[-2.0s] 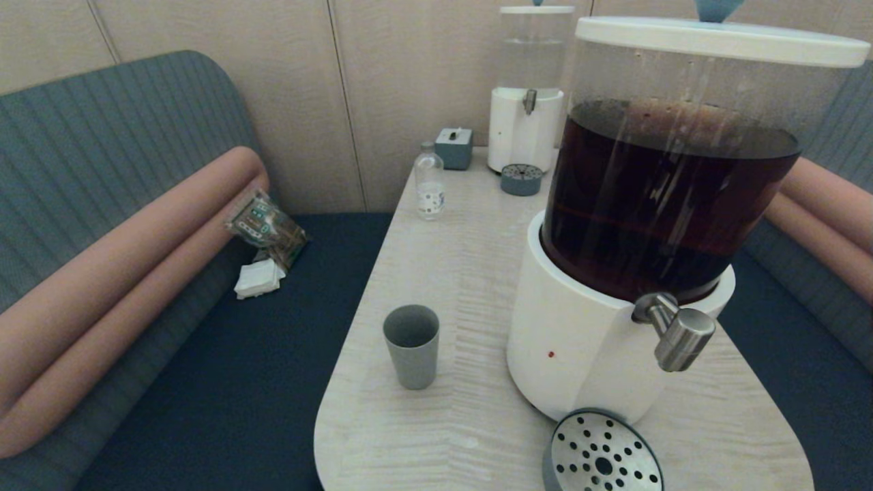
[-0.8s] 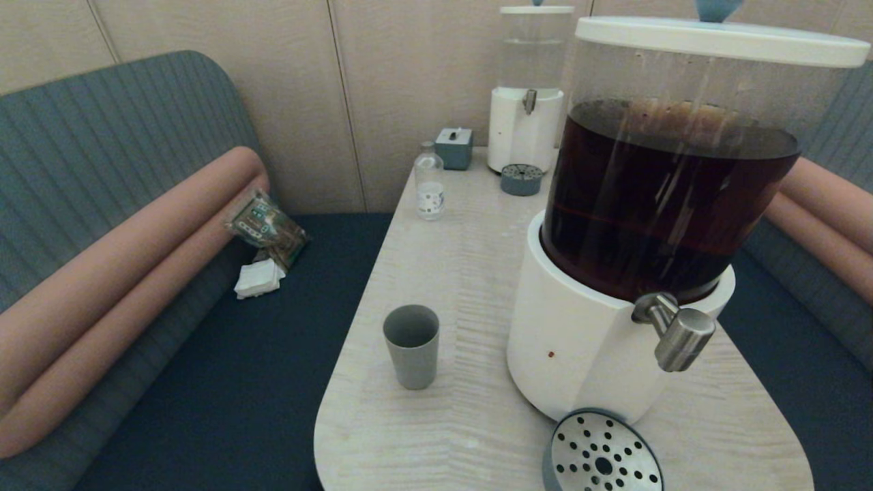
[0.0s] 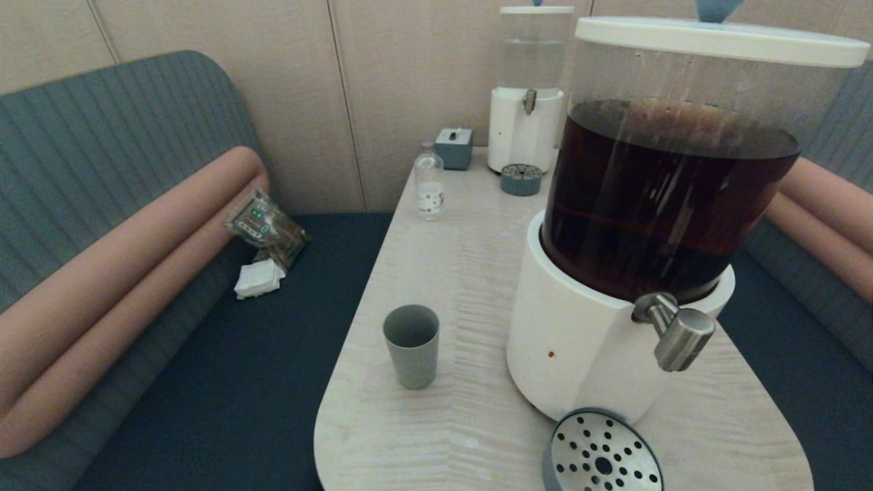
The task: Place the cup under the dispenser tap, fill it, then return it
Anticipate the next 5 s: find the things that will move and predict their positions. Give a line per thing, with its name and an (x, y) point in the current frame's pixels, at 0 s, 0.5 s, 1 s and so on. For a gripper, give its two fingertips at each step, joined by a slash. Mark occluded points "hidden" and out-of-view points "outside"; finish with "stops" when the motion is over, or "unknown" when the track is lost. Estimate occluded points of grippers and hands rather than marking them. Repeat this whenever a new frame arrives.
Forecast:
robot's left gripper: outside (102, 434)/(103, 435) (219, 325)/(220, 325) (221, 324)/(222, 324) (257, 339)/(259, 339) (288, 314)/(314, 339) (308, 353)/(320, 417) (317, 335)/(331, 392) (342, 325)/(356, 378) (369, 323)/(384, 373) (383, 322)/(398, 369)

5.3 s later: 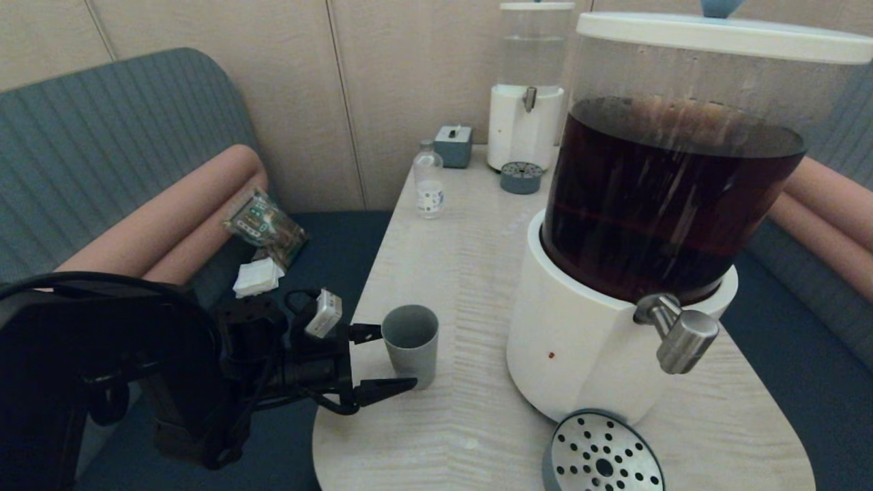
grey cup: (412, 346) (413, 344) (411, 336) (408, 341) (455, 378) (516, 391) (566, 396) (598, 407) (604, 415) stops
robot's left gripper: (398, 327)/(413, 376) (410, 317)/(429, 363) (414, 318)/(431, 352) (413, 329)/(426, 356) (468, 363)/(485, 411) (521, 371)/(545, 423) (564, 375)/(593, 425) (589, 381)/(620, 429) (593, 386)/(623, 431) (588, 396)/(617, 441) (590, 399)/(620, 445)

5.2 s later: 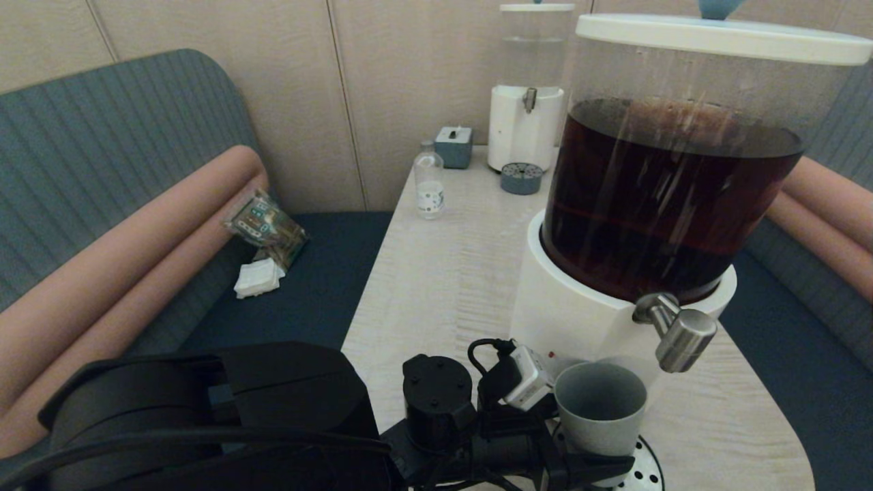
grey cup: (599, 420) (611, 421) (625, 427) stops
robot's left gripper: (591, 400)/(621, 446) (587, 399)/(624, 458) (585, 396)/(630, 468) (574, 403)/(623, 483) (560, 411)/outside (536, 413)/outside (551, 433)/(571, 470) (577, 445)/(578, 446) (580, 449)/(581, 451) (584, 449)/(585, 450) (588, 451)/(589, 452)

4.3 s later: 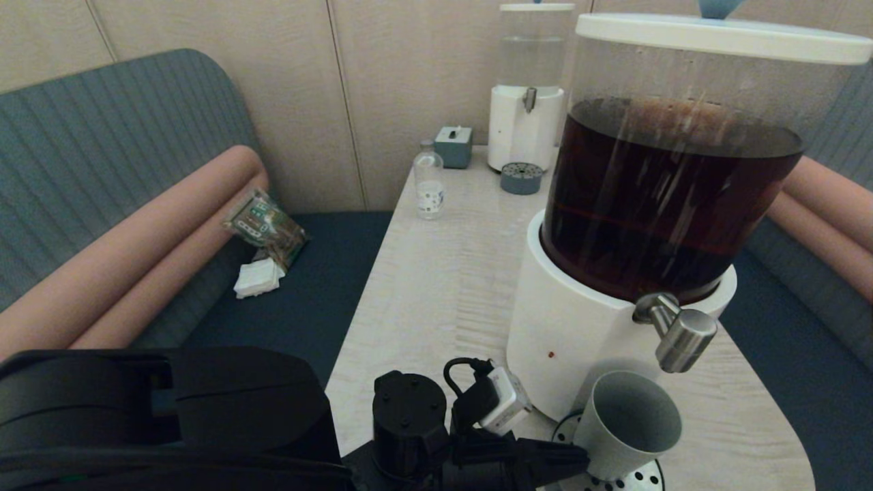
robot's left gripper: (582, 449)/(583, 450) (586, 450)/(587, 451) (591, 453)/(592, 455) (598, 461)/(599, 463) (589, 475)/(590, 477) (543, 465)/(544, 467) (337, 278)/(338, 279) (68, 199)/(69, 199) outside outside outside

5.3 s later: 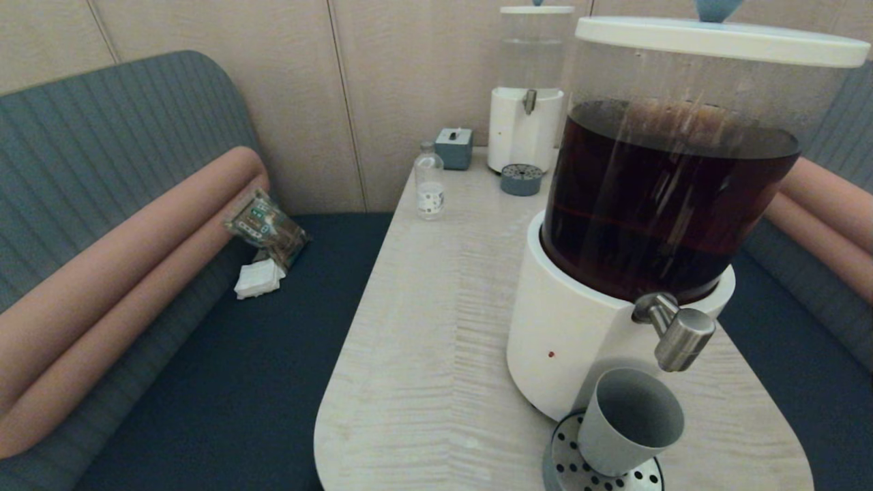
robot's right gripper: outside outside outside outside outside outside (787, 265)/(789, 265) (725, 281)/(726, 281) (710, 292)/(711, 292) (699, 307)/(700, 306) (690, 302)/(691, 302)

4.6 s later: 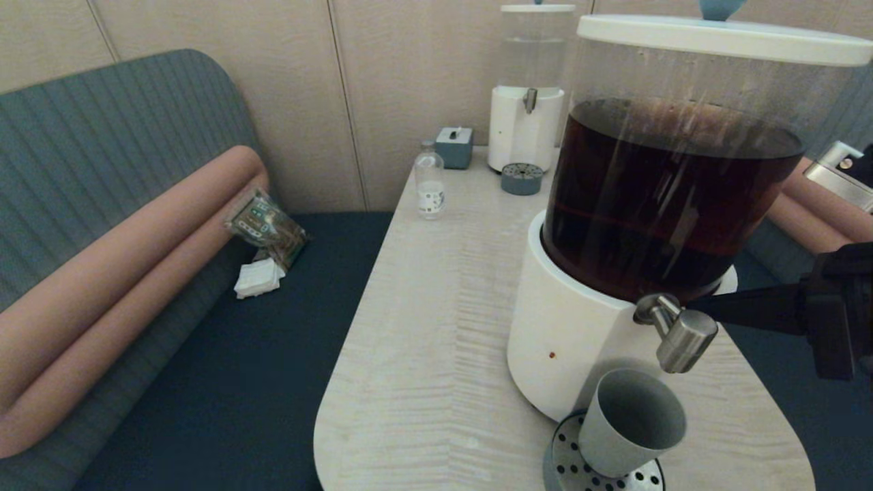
robot's right gripper: (697, 306)/(698, 305) (689, 303)/(690, 302) (678, 303)/(678, 302) (664, 305)/(664, 304) (658, 298)/(658, 297) (679, 283)/(679, 282) (730, 282)/(731, 281) (851, 281)/(852, 280) outside outside outside

